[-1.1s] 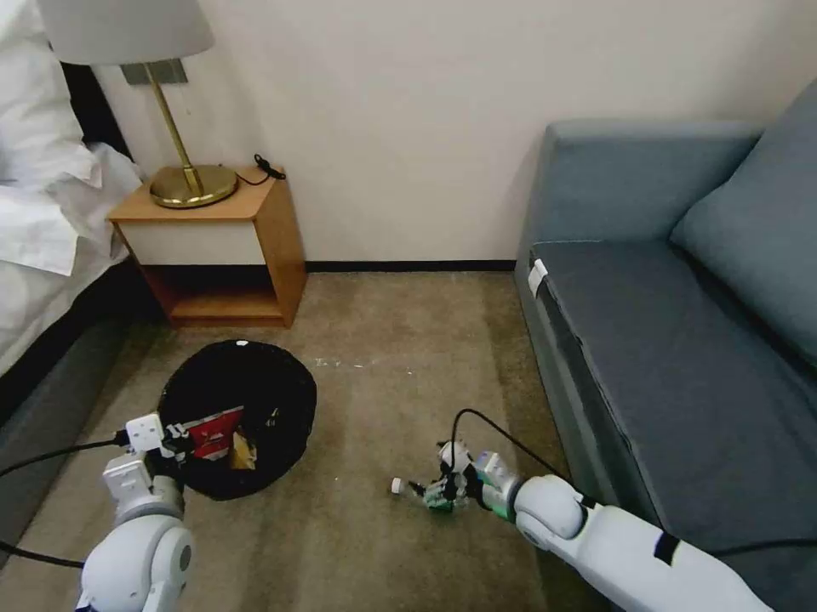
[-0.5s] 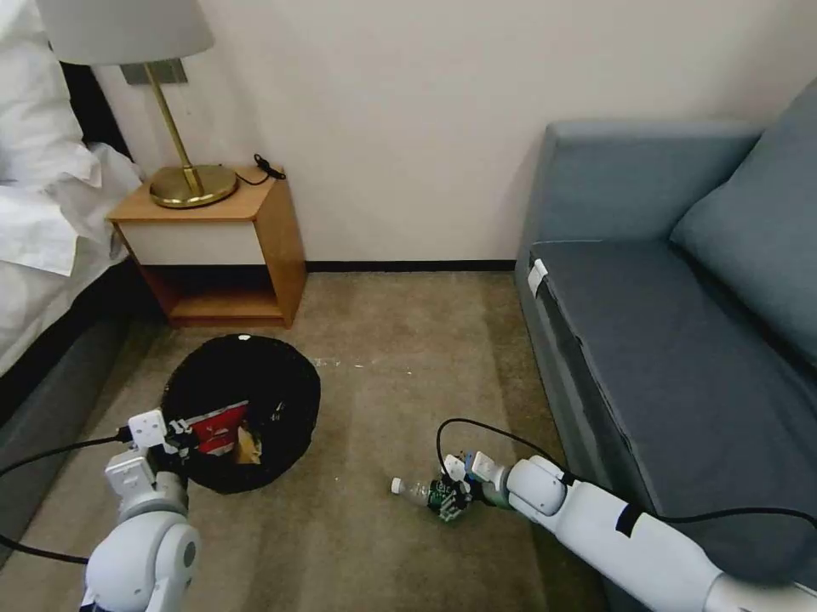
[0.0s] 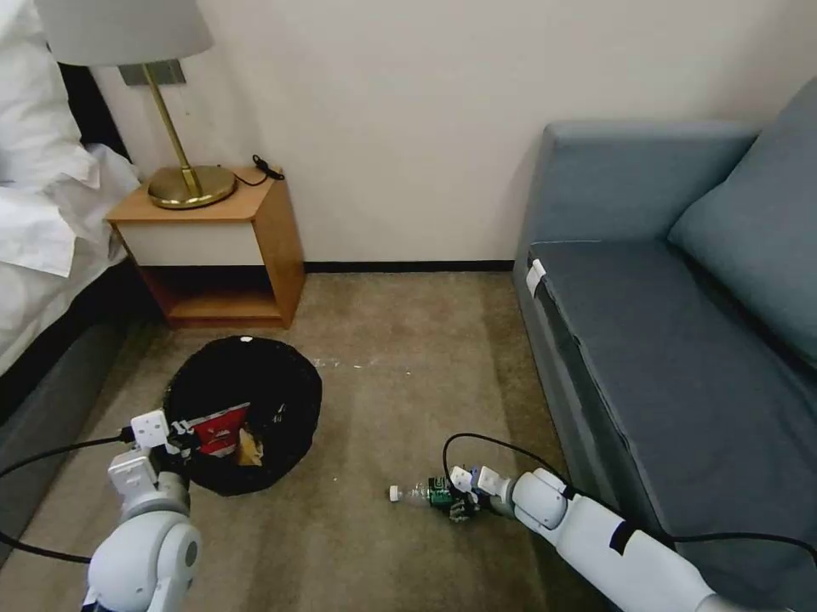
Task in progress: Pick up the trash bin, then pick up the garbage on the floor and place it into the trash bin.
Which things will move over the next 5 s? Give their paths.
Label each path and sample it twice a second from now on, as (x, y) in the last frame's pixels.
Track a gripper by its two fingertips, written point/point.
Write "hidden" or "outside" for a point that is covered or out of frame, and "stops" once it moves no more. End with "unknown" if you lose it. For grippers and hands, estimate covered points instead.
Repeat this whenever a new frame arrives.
trash bin with black liner: (241, 416) (240, 417) (245, 416) (253, 413) (257, 411) (255, 411) (249, 408) (244, 404) (236, 404) (231, 417) (232, 435)
plastic bottle with green label: (435, 493) (409, 459) (338, 370) (292, 364) (256, 389) (230, 411) (222, 413) (218, 408) (220, 417) (225, 429) (230, 438)
robot's left gripper: (174, 409)/(176, 408) (173, 410)/(175, 410) (179, 409)/(181, 408) (187, 405)/(189, 405) (193, 407)/(195, 406) (187, 405)/(189, 404) (181, 405)/(183, 404) (177, 397)/(179, 397) (165, 416)/(167, 414) (172, 476)/(174, 473) (138, 445)/(167, 419)
robot's right gripper: (454, 477)/(444, 508) (433, 467)/(425, 482) (347, 362)/(335, 371) (292, 379)/(280, 391) (294, 386)/(269, 411) (314, 363)/(275, 402) (436, 299)/(387, 331) (595, 349)/(527, 360) (624, 376)/(547, 378) (622, 379)/(545, 378) (613, 379)/(537, 379)

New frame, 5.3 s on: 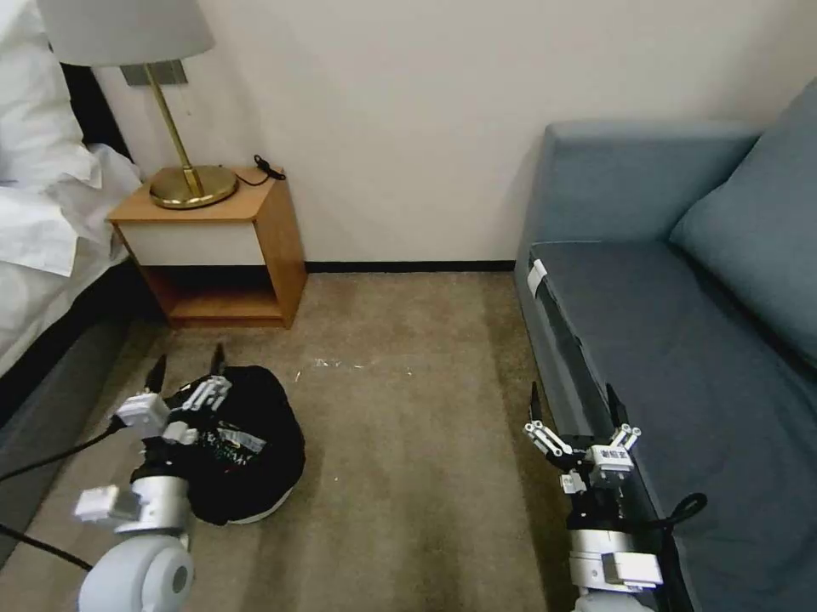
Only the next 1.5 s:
robot's left gripper: (167, 359)/(221, 348) (185, 386)/(255, 384) (181, 379)/(250, 377) (181, 379)/(249, 377)
robot's right gripper: (609, 389)/(535, 386) (588, 376)/(516, 379) (586, 346)/(512, 357) (586, 346)/(513, 357)

